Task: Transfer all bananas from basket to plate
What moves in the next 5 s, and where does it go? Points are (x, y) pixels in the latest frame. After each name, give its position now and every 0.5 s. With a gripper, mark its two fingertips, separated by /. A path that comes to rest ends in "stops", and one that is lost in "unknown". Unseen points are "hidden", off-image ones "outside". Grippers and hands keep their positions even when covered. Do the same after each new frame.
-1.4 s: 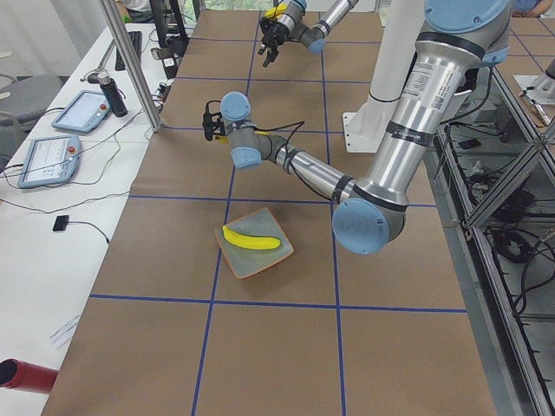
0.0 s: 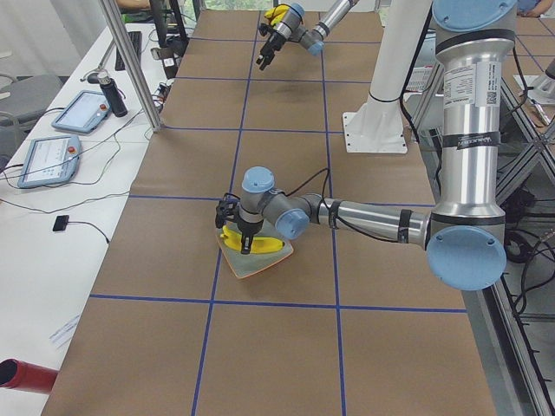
robot's left gripper: (245, 253)/(246, 243) (239, 256)/(241, 246) (238, 256)/(239, 246) (237, 252)/(238, 243) (235, 254)/(239, 235) (235, 245)/(241, 223) (241, 226)/(247, 205) (243, 214)/(249, 193) stops
robot's right gripper: (258, 64)/(261, 70) (258, 64)/(261, 70) (258, 63)/(260, 69) (258, 63)/(260, 69) (257, 62)/(260, 68) (254, 52)/(257, 58) (252, 34)/(257, 40) (255, 20)/(258, 22) (262, 8)/(263, 6) (275, 6)/outside (283, 10)/(281, 2)

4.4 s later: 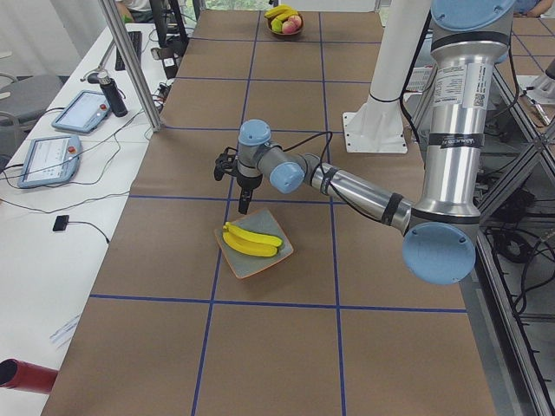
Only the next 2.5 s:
robot's right gripper: (271, 5)/outside (282, 9)/(280, 1) (283, 11)/(281, 3) stops

